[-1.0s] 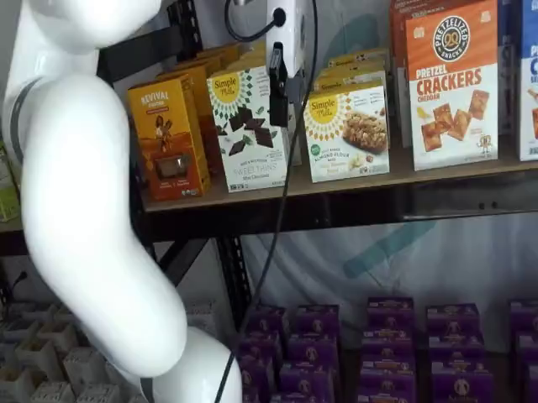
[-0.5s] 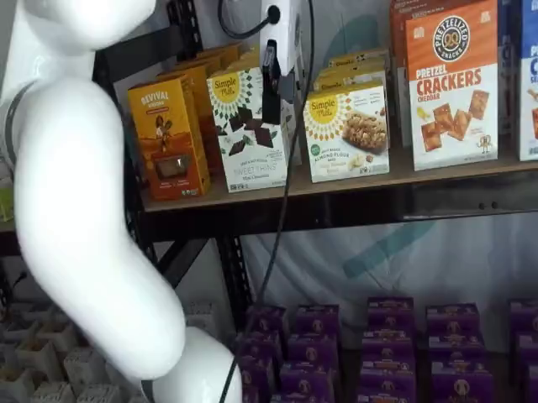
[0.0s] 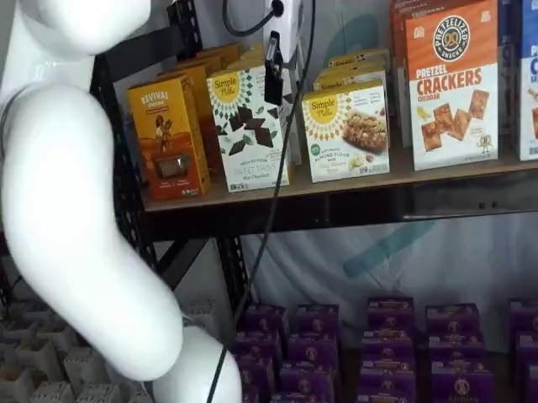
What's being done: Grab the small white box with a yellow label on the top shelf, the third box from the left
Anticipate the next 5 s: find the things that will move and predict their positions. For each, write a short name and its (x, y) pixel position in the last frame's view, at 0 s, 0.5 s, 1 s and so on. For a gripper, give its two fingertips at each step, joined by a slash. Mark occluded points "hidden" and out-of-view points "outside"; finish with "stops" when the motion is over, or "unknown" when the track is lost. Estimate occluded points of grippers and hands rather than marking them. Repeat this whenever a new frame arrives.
gripper: (273, 103)/(286, 72) (280, 97)/(292, 69) (299, 97)/(308, 76) (300, 101)/(309, 81) (305, 104)/(314, 87) (310, 112)/(318, 95) (314, 122)/(322, 104) (313, 129)/(321, 110) (314, 132)/(321, 114) (315, 135)/(322, 116) (317, 135)/(322, 121)

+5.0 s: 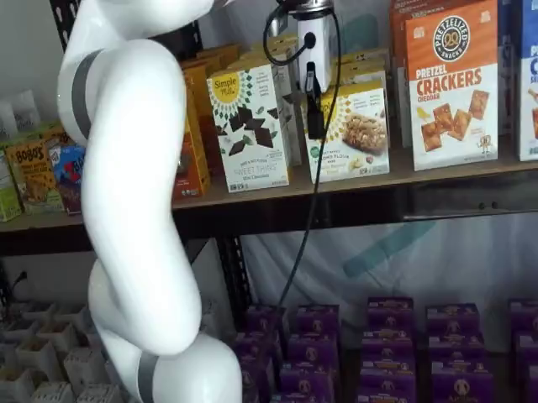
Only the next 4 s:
white and yellow almond flour bars box: (346, 132) (345, 132) (344, 132) (336, 137) (324, 146) (309, 163) (297, 179) (296, 181) (296, 185)
gripper: (317, 135)/(322, 121) (316, 133)/(321, 122) (317, 133)/(320, 125) (309, 135)/(313, 127) (294, 144)/(299, 137) (285, 150)/(290, 142) (278, 154)/(283, 146) (277, 153)/(282, 147) (275, 158)/(280, 152)

